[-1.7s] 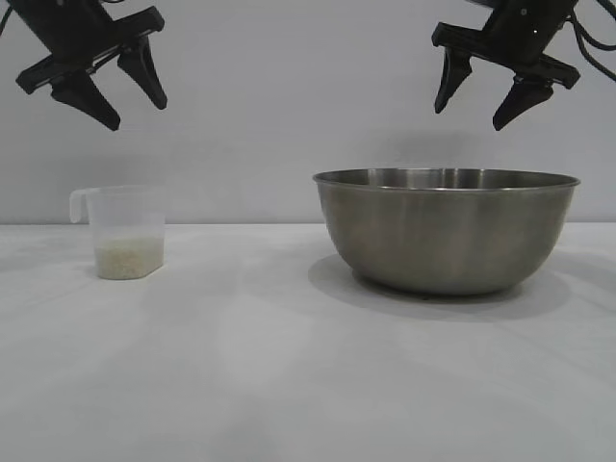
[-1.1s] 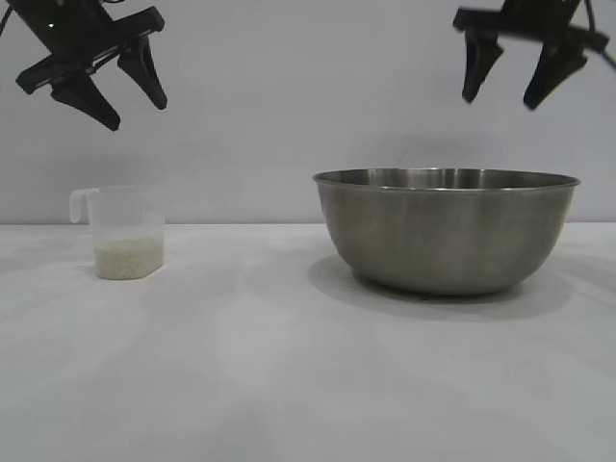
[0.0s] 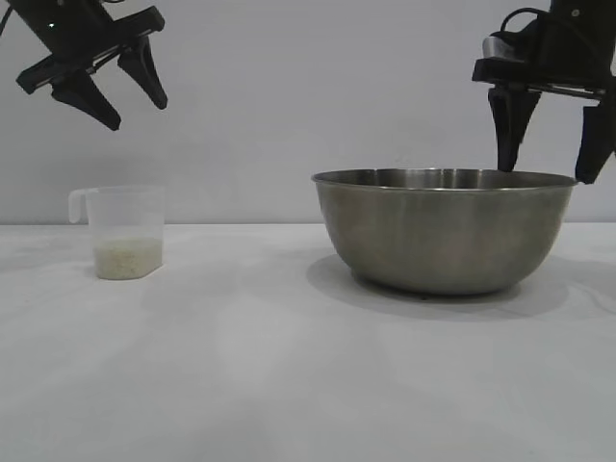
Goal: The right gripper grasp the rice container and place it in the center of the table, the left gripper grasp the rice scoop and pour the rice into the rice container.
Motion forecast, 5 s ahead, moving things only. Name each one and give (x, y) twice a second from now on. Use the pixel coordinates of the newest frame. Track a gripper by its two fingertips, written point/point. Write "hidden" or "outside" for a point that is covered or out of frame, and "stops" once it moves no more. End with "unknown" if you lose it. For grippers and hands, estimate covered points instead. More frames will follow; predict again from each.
stainless steel bowl: (446, 229) (446, 229) (443, 229) (435, 229) (391, 236) (349, 243) stops
right gripper: (505, 172)/(584, 183) (516, 191)/(583, 201) (537, 223)/(566, 229) (542, 222)/(552, 223) (502, 225)/(511, 227) (463, 229)/(473, 231) (418, 218)/(488, 231) (402, 168)/(484, 184) (502, 97)/(569, 108) (558, 57)/(614, 65) outside

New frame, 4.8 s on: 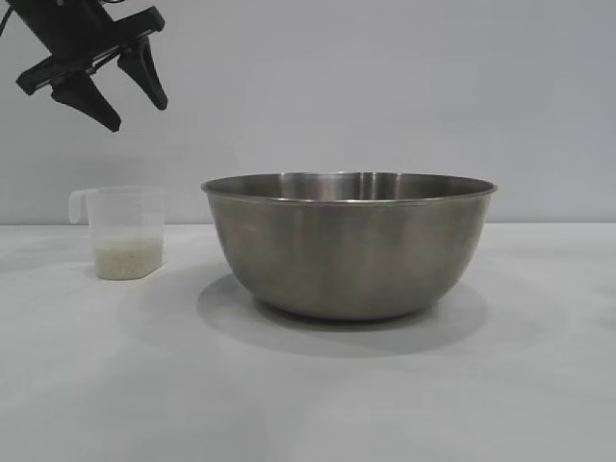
left gripper: (116, 130)/(163, 109) (116, 129)/(163, 108) (116, 129)/(163, 108) (116, 130)/(162, 108) (114, 130)/(161, 110) (113, 129)/(159, 109) (98, 89)/(146, 73) (78, 35)/(127, 24) outside outside outside

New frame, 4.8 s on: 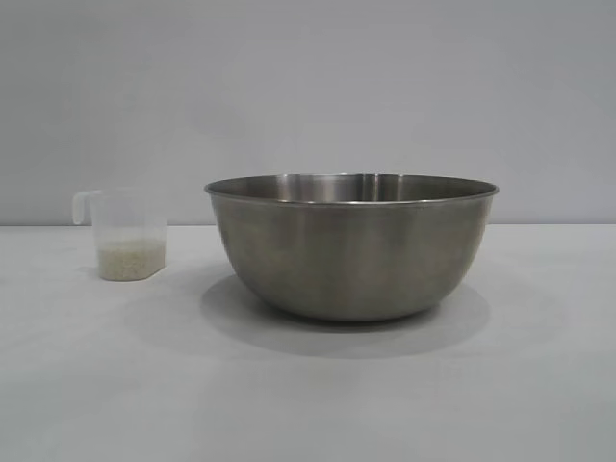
left gripper: outside outside outside outside outside (23, 211)/(10, 208) (44, 181)/(30, 178) (63, 175)/(48, 173) (74, 189)/(59, 186) (76, 212)/(66, 203) (90, 206)/(84, 200)

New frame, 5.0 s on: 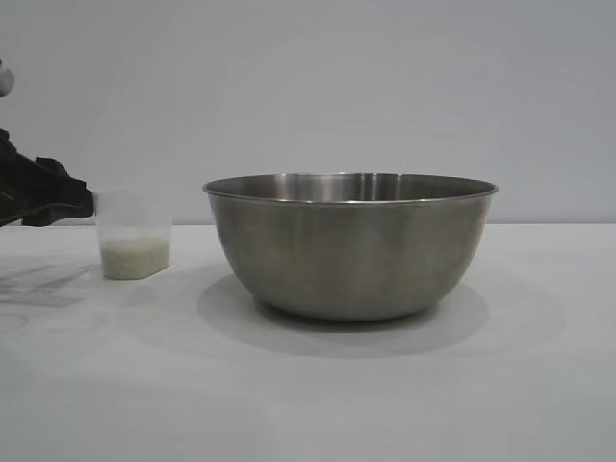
clear plastic measuring cup: (133, 232) (141, 232) (148, 232) (158, 232) (171, 232) (182, 233) (192, 235) (196, 235) stops
left gripper: (91, 205)/(86, 199) (102, 198)/(103, 193) (111, 200)/(117, 195) (120, 205)/(129, 200) (133, 196)/(146, 189) (146, 193)/(160, 186) (156, 199)/(167, 192) (159, 202)/(169, 196) (161, 205)/(171, 200) (165, 207)/(174, 202) (171, 207)/(180, 201)

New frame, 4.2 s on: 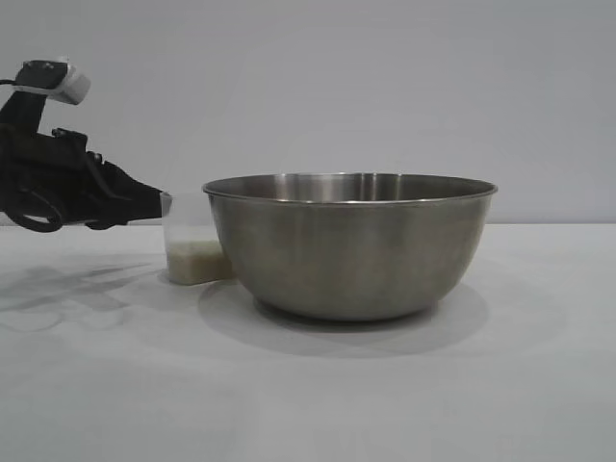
clear plastic measuring cup: (199, 236) (199, 235) (199, 233) (198, 232) (191, 184) (237, 128) (284, 109) (309, 104) (315, 111) (322, 117) (329, 112)
left gripper: (162, 207)/(171, 202) (168, 207)/(177, 201) (174, 208)/(183, 201) (181, 208)/(188, 200) (175, 159)/(182, 151) (223, 101)/(232, 91) (278, 68)/(285, 57) (311, 56)/(318, 46) (325, 63)/(335, 54) (339, 69)/(351, 62) (354, 64)/(366, 55)

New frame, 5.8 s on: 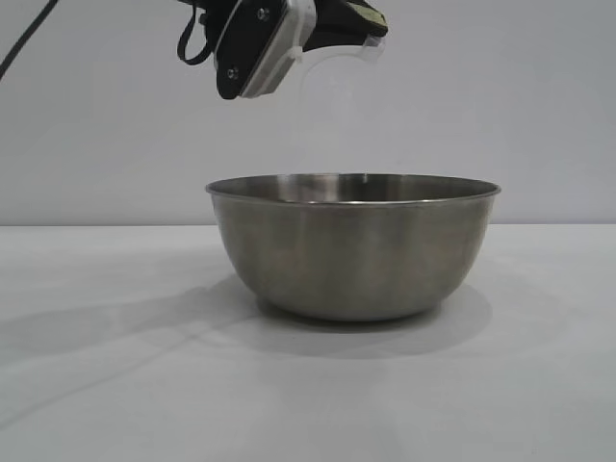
clear plastic measuring cup: (340, 96) (344, 67) (281, 60) (218, 52) (183, 102) (156, 169) (137, 182) (138, 204) (144, 228) (150, 236) (153, 239)
left gripper: (372, 41)/(386, 29) (359, 19)/(371, 10) (279, 21)/(289, 13) (200, 23)/(208, 16) (150, 79)/(160, 68) (120, 149)/(132, 137) (99, 166)/(111, 154) (100, 186)/(111, 175) (112, 203)/(115, 198) (132, 201)/(114, 210) (102, 233)/(83, 244)

